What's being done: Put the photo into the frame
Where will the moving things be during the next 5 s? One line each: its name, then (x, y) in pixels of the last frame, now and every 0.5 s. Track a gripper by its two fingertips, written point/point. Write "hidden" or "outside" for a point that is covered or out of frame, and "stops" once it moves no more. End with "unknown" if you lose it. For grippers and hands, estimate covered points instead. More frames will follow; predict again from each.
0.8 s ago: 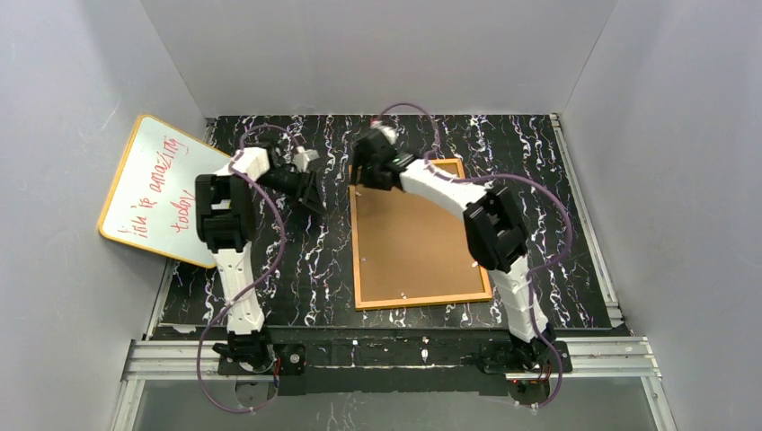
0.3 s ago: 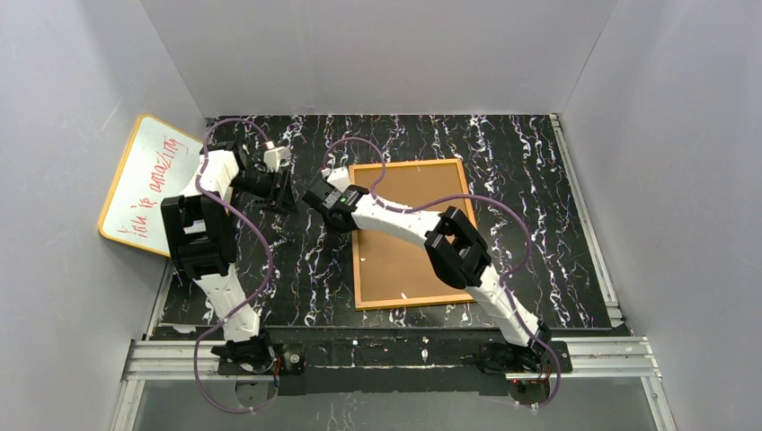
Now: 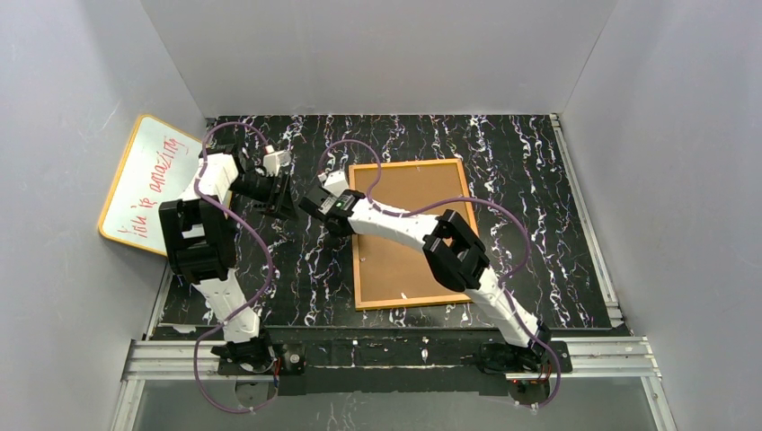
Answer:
yellow picture frame with photo: (414, 231) (414, 231) (404, 229) (348, 205) (339, 194) (350, 191) (371, 191) (378, 204) (379, 222) (375, 227) (376, 229)
left gripper: (290, 219)/(296, 215) (288, 220)/(294, 217) (287, 221)/(294, 218) (285, 195)/(292, 191) (309, 180)/(315, 175) (329, 178)/(335, 174) (339, 185)/(346, 181) (319, 213)/(326, 209) (298, 241)/(306, 236) (302, 239)/(310, 235) (297, 235)/(308, 228)
right gripper: (300, 205)/(307, 213) (297, 207)/(304, 215) (302, 191)/(311, 200) (306, 161)/(315, 171) (332, 141)/(338, 152) (372, 132)/(383, 145) (381, 140)/(400, 152) (401, 177)/(421, 186) (421, 219)/(439, 227) (422, 228)/(438, 233) (426, 216)/(445, 226)

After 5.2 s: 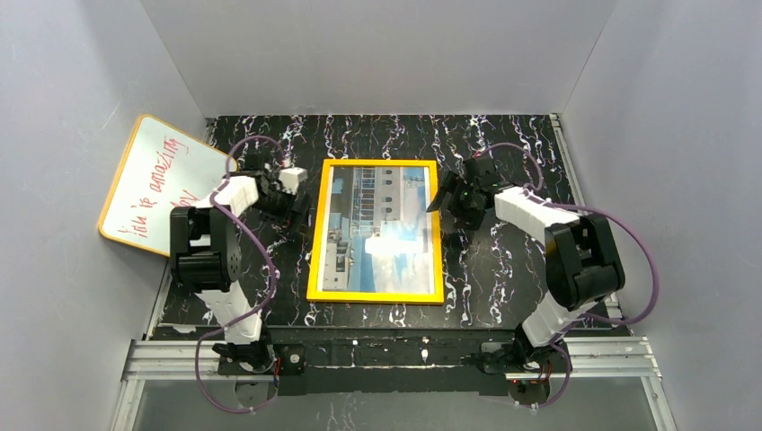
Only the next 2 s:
left gripper: (294, 232)/(307, 225) (286, 253)/(290, 228) (290, 247)/(285, 219) (298, 250)/(292, 222) (301, 244)/(296, 217)
right gripper: (429, 210)/(449, 223) (488, 201)/(488, 233) (502, 220)/(503, 243) (492, 233)/(505, 245) (492, 226)/(506, 237)

